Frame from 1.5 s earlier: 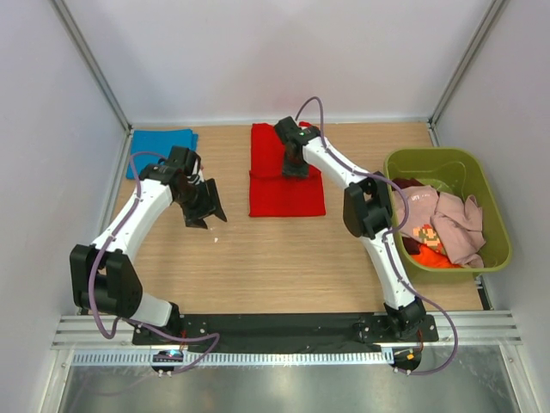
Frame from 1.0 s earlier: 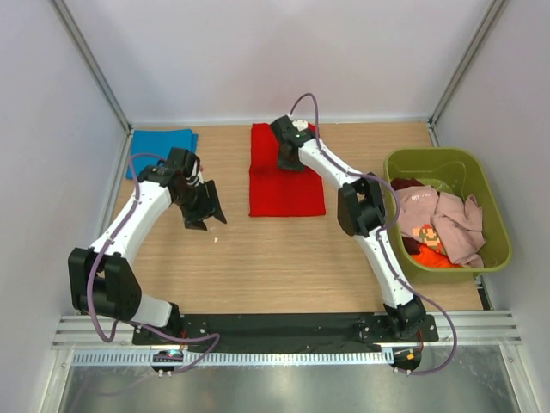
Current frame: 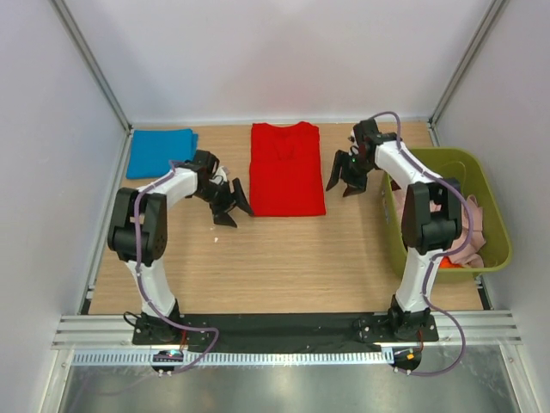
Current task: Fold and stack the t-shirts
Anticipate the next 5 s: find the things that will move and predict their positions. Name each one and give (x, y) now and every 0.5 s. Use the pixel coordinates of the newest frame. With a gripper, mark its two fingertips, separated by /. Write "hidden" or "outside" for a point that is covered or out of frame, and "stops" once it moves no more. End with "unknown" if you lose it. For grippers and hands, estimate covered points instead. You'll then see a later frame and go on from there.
red t-shirt: (286, 170) (286, 170) (286, 170) (282, 190) (284, 202) (284, 205) (284, 205) (281, 214) (280, 216) (279, 203) (278, 195)
robot's left gripper: (238, 225)/(253, 214) (244, 222)/(258, 210) (252, 216)/(259, 210) (249, 238)/(249, 237) (234, 251)/(249, 243) (243, 246)/(255, 238) (254, 244)/(260, 240) (254, 247)/(254, 247) (249, 249)/(249, 249) (254, 204)/(254, 204) (252, 192)/(252, 191)
robot's right gripper: (327, 191)/(342, 196) (316, 208)/(328, 215) (318, 210)/(328, 216) (323, 234)/(323, 234) (327, 240)/(339, 243) (317, 241)/(327, 244) (314, 240)/(321, 242) (315, 245)/(315, 245) (317, 256)/(317, 256) (307, 204)/(307, 204) (306, 189)/(306, 189)

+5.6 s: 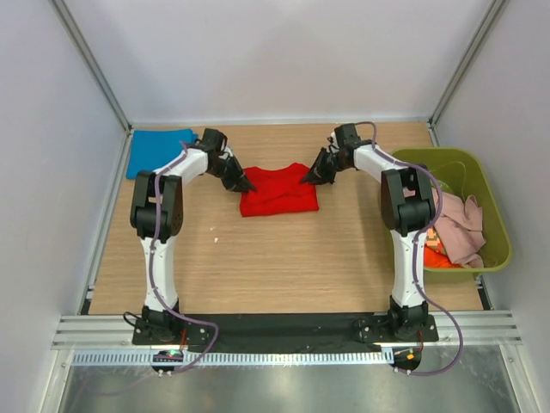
red t-shirt: (278, 190) (278, 184) (278, 184) (278, 184) (278, 182) (278, 181) (278, 180) (280, 178) (280, 181) stops
robot's left gripper: (254, 191)/(255, 190) (241, 183)/(253, 170) (209, 188)/(226, 178) (206, 219)/(224, 209) (204, 225)/(222, 215) (235, 197)/(245, 187) (262, 173)/(265, 168) (252, 170)/(259, 162) (282, 171)/(289, 165) (264, 201)/(269, 195) (255, 195)/(262, 189)
robot's right gripper: (303, 183)/(303, 183) (299, 154)/(304, 162) (285, 174)/(298, 176) (282, 188)/(295, 187) (271, 161)/(285, 162) (280, 155)/(292, 159) (290, 193)/(290, 193) (288, 176)/(289, 176) (285, 197)/(285, 197) (300, 196)/(300, 196) (307, 190)/(307, 190)

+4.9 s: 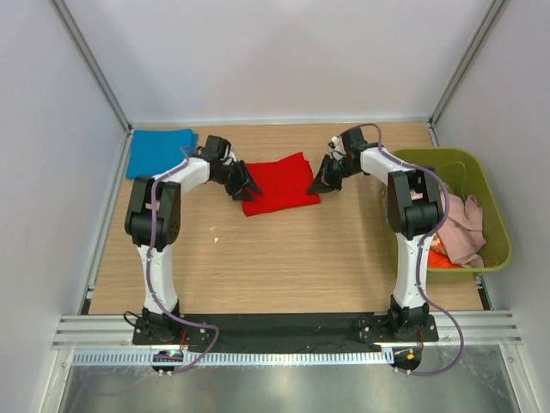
red t-shirt: (279, 185) (277, 186) (277, 184) (277, 183) (279, 184) (287, 191) (292, 193) (293, 193) (294, 192) (278, 189) (242, 183)
robot's left gripper: (254, 198)/(261, 192) (257, 170)/(263, 164) (249, 174)/(253, 168) (241, 164)/(247, 158) (252, 205)/(254, 202) (238, 224)/(246, 218) (235, 183)/(254, 174) (247, 186)/(264, 179) (258, 184)/(266, 180) (255, 184)/(256, 184) (222, 164)/(222, 164)
robot's right gripper: (308, 193)/(308, 193) (280, 167)/(280, 167) (303, 162)/(303, 162) (307, 156)/(307, 157) (302, 184)/(303, 185) (313, 187)/(315, 188) (317, 169)/(331, 175) (321, 186)/(336, 192) (322, 194)/(336, 201) (323, 208)/(337, 215) (304, 220)/(318, 225)

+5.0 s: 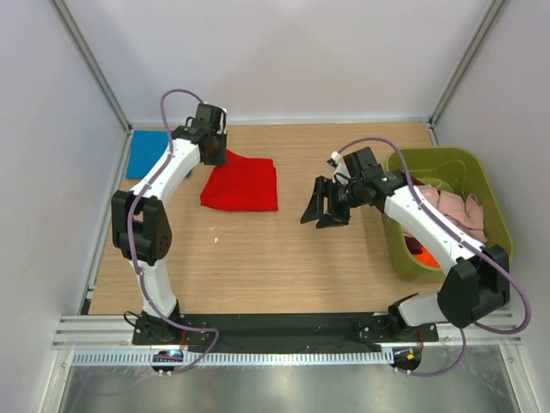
red t-shirt: (242, 183) (196, 167) (177, 154) (171, 147) (168, 145) (164, 145) (162, 145) (159, 147) (156, 150) stops
robot's left gripper: (220, 163)/(220, 163) (180, 135)/(180, 135) (166, 119)/(166, 120) (159, 111)/(159, 111) (155, 109)/(155, 109) (153, 111)/(154, 111) (145, 110)/(145, 110) (143, 114)/(144, 115) (133, 123)/(142, 126) (129, 109)/(154, 115) (230, 158)/(262, 162)
robot's right gripper: (303, 220)/(317, 225) (299, 218)/(314, 224) (298, 221)/(313, 226) (296, 220)/(311, 225) (296, 219)/(310, 225) (296, 221)/(311, 226) (296, 221)/(311, 227) (296, 224)/(311, 229) (295, 223)/(310, 228) (297, 218)/(313, 223) (306, 230)/(322, 236)

